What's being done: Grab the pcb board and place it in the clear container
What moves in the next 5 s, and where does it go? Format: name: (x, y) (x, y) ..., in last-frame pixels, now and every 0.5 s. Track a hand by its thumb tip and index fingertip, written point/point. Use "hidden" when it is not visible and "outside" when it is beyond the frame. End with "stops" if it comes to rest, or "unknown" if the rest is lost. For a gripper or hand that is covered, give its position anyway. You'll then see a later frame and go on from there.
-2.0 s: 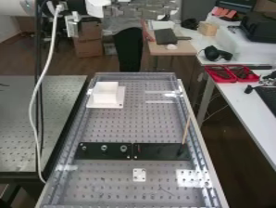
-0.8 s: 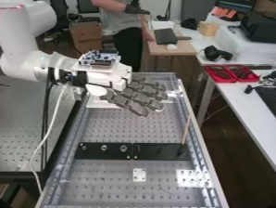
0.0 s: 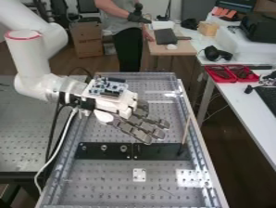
five-fingered robot hand: (135, 118)/(145, 114) (138, 126)/(147, 123) (136, 129)/(145, 125) (136, 135)/(144, 132) (136, 141)/(143, 139) (136, 145)/(142, 144) stops
black-gloved human hand: (143, 19)/(151, 22) (144, 23)/(153, 25) (144, 28)/(151, 30) (144, 31)/(152, 32) (145, 33)/(152, 34) (145, 35)/(152, 35) (145, 34)/(153, 34) (145, 34)/(153, 33) (146, 33)/(154, 33) stops

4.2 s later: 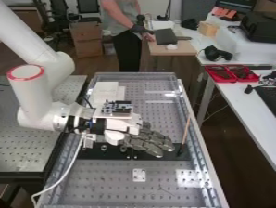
small red pcb board: hidden hidden hidden hidden hidden hidden (140, 96) (140, 83) (141, 64) (143, 60) (146, 66)
five-fingered robot hand: (138, 144)/(144, 142) (138, 144)/(144, 142) (138, 145)/(143, 143) (138, 145)/(143, 143) (138, 145)/(143, 144) (138, 146)/(143, 144) (138, 109)/(143, 109) (138, 82)/(143, 81) (138, 64)/(144, 63) (141, 60)/(146, 58) (144, 66)/(149, 65)
black-gloved human hand: (146, 32)/(154, 32) (146, 32)/(154, 32) (147, 31)/(155, 31) (147, 30)/(155, 30) (147, 29)/(156, 29) (148, 28)/(156, 29) (147, 15)/(155, 13) (147, 7)/(155, 5) (148, 4)/(155, 2) (148, 7)/(156, 5) (149, 13)/(157, 12)

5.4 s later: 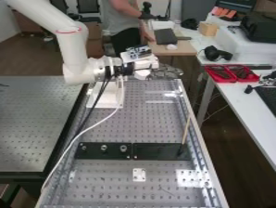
small red pcb board: (149, 80) hidden hidden hidden hidden hidden hidden hidden hidden (143, 97) (144, 98)
five-fingered robot hand: (147, 79)/(151, 78) (149, 83)/(154, 82) (151, 86)/(156, 86) (151, 87)/(156, 86) (151, 87)/(156, 87) (149, 91)/(154, 91) (146, 93)/(151, 92) (143, 93)/(149, 93) (141, 94)/(148, 93) (139, 94)/(147, 94) (141, 84)/(162, 80)
black-gloved human hand: (151, 18)/(158, 18) (151, 19)/(158, 18) (150, 20)/(157, 19) (150, 20)/(157, 20) (150, 20)/(157, 20) (149, 22)/(156, 21) (148, 21)/(155, 21) (146, 21)/(153, 21) (145, 21)/(152, 21) (144, 21)/(151, 22) (146, 10)/(154, 10)

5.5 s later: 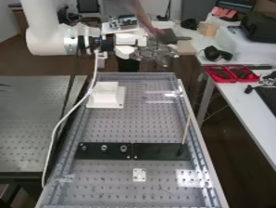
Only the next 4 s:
five-fingered robot hand: (141, 58)/(170, 48) (130, 51)/(152, 43) (130, 48)/(156, 40) (130, 45)/(160, 36) (129, 43)/(163, 34) (130, 43)/(164, 34) (130, 43)/(165, 34) (130, 41)/(164, 32) (129, 41)/(163, 30)

